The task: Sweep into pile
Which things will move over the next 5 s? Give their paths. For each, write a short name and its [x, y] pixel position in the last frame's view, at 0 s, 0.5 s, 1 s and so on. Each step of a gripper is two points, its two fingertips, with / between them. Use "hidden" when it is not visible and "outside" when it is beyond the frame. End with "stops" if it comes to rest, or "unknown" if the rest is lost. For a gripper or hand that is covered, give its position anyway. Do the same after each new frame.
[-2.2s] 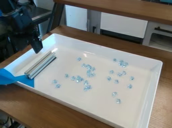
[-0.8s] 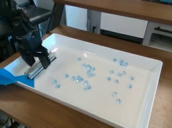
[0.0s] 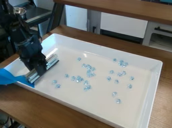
silver aluminum bar: [42, 69] [48, 73] [55, 75] [65, 76] [73, 74] [83, 72] [98, 72] [117, 73] [131, 73] [115, 60] [88, 57]
light blue crystal beads: [97, 76] [97, 76] [98, 75] [99, 75] [100, 75] [103, 75] [111, 75] [124, 76] [133, 76] stops
black robot gripper: [33, 70]/[42, 74] [39, 75]/[49, 79] [46, 78]/[56, 82] [58, 79]/[69, 82] [68, 78]/[79, 80] [78, 77]/[88, 78] [93, 77]/[104, 78] [113, 79]/[124, 78] [127, 80]/[139, 78] [111, 67]/[123, 65] [83, 64]/[95, 63]

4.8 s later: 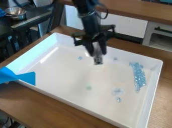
silver aluminum bar: [96, 48] [80, 69] [82, 80] [90, 88] [107, 88] [121, 81] [120, 69] [103, 50] [85, 31] [63, 48] [59, 58]
light blue crystal beads: [134, 76] [134, 76] [134, 76] [134, 77] [135, 77] [136, 76] [138, 76] stops
black robot gripper: [92, 56]/[105, 54] [75, 74]/[87, 74] [76, 85]/[88, 85] [85, 94]/[97, 93] [102, 95]/[115, 93] [119, 88]/[131, 85] [118, 76]/[130, 73] [99, 57]/[111, 55] [79, 38]/[92, 37] [57, 52]/[68, 54] [52, 61]/[62, 64]

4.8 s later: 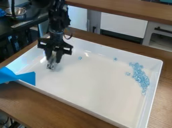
silver aluminum bar: [54, 57] [65, 60] [77, 62] [94, 64] [106, 67] [112, 69] [112, 64] [111, 60] [111, 55] [65, 59] [37, 61]
light blue crystal beads: [138, 76] [138, 76] [138, 76] [139, 76] [139, 76] [139, 76] [140, 77] [141, 77] stops
black robot gripper: [48, 60]/[58, 63] [59, 64]/[69, 67] [71, 66]/[81, 69] [88, 68]/[98, 70] [100, 72]/[110, 74] [106, 74]/[116, 76] [105, 69]/[116, 72] [104, 65]/[115, 67] [104, 61]/[115, 63] [59, 63]/[70, 65] [31, 65]/[43, 66]

